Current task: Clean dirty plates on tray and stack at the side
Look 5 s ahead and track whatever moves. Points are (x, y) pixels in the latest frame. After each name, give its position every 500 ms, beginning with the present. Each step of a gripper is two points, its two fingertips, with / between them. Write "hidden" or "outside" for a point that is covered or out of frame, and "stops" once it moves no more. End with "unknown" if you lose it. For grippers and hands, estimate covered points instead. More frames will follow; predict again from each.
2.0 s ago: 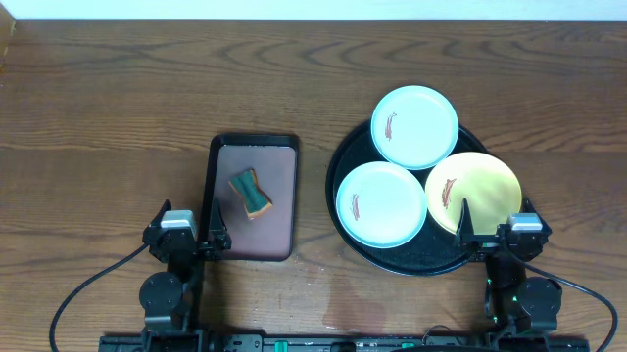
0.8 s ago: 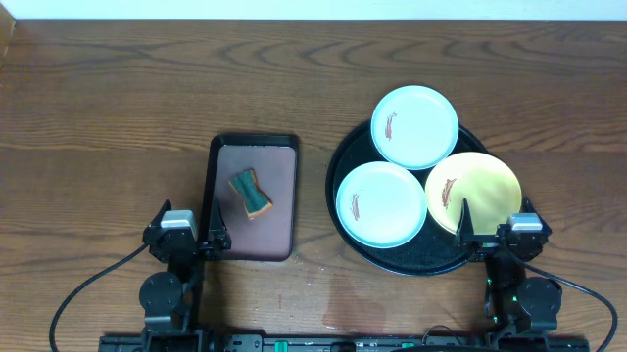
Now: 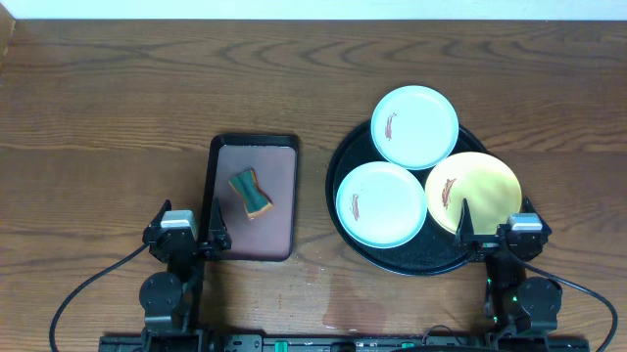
robot's left gripper: (171, 203)/(215, 200) (171, 203)/(215, 200) (223, 204)/(252, 209) (237, 198)/(262, 228) (210, 204)/(244, 193) (207, 224)/(245, 206) (212, 221)/(259, 200) (232, 211)/(275, 192) (239, 217)/(275, 201) (243, 214)/(273, 200) (251, 209)/(262, 203)

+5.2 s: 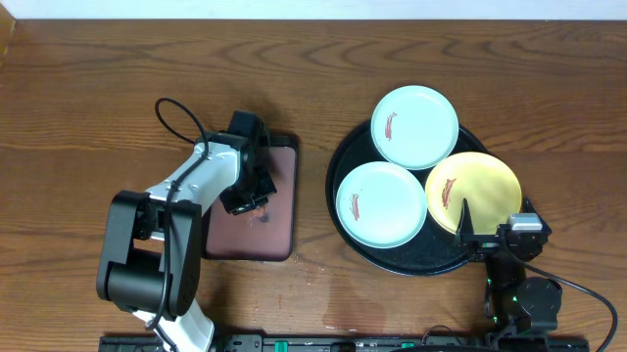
robot's left gripper: (256, 206)/(258, 205) (241, 205)/(276, 188) (231, 186)/(264, 171) (243, 175)/(245, 174) (227, 186)/(261, 170) (246, 194)/(249, 193) (233, 210)/(267, 195) (251, 210)/(253, 209) (239, 198)/(272, 182) (247, 182)/(248, 181) (232, 184)/(264, 170)

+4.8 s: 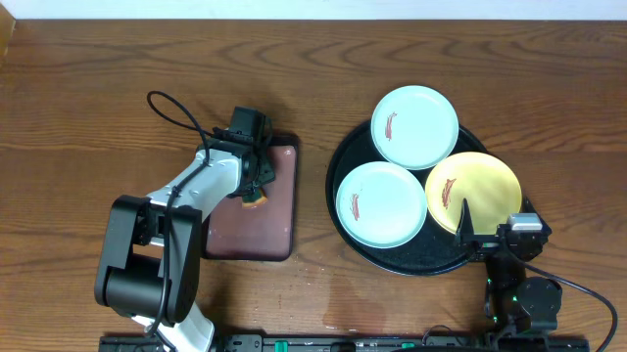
green and orange sponge: (249, 187) (249, 186) (248, 187) (247, 188) (247, 186) (245, 178) (243, 165) (255, 198) (260, 189) (261, 182) (259, 176)
robot's left gripper: (238, 185)/(261, 174) (243, 175)/(245, 174) (226, 202)/(258, 188) (232, 194)/(257, 183) (243, 191)/(250, 189) (242, 180)/(244, 179) (240, 178)/(242, 177) (254, 197)/(255, 195) (269, 192)/(269, 190) (252, 182)/(251, 179) (260, 177)/(259, 175)

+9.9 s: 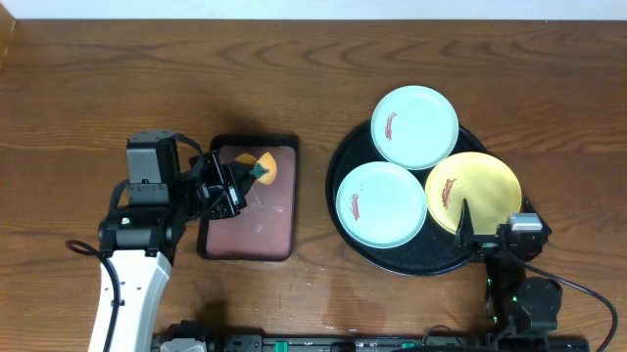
green and orange sponge: (256, 167) (256, 167) (256, 167) (256, 167) (248, 178) (263, 131) (257, 164) (254, 160) (252, 162) (259, 176) (256, 195)
robot's left gripper: (258, 170)/(257, 168) (258, 170)/(257, 168) (258, 170)/(257, 168) (258, 170)/(257, 168) (250, 178)/(249, 176) (265, 134)/(265, 132) (256, 166)/(257, 164) (257, 171)/(258, 169) (251, 178)/(251, 176) (258, 176)/(259, 174) (237, 177)/(239, 176)

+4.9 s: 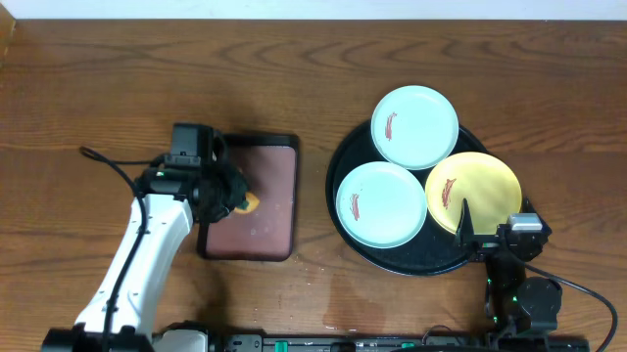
green and orange sponge: (244, 198) (304, 185) (353, 175) hidden hidden hidden hidden hidden hidden hidden hidden
robot's left gripper: (238, 194)/(240, 192) (265, 162)/(267, 162) (358, 186)/(360, 186) (369, 189)/(371, 189) (364, 197)/(366, 197) (361, 200)/(363, 200) (361, 200)/(363, 200) (362, 199)/(364, 199) (361, 200)/(364, 199) (361, 200)/(364, 199) (371, 197)/(373, 196)
robot's right gripper: (465, 200)/(521, 199) (465, 200)/(521, 199) (465, 200)/(521, 199) (465, 200)/(521, 199) (456, 197)/(501, 195) (462, 186)/(515, 188) (450, 159)/(466, 159) (410, 173)/(420, 170) (410, 179)/(422, 176) (413, 183)/(418, 181) (415, 182)/(415, 182)

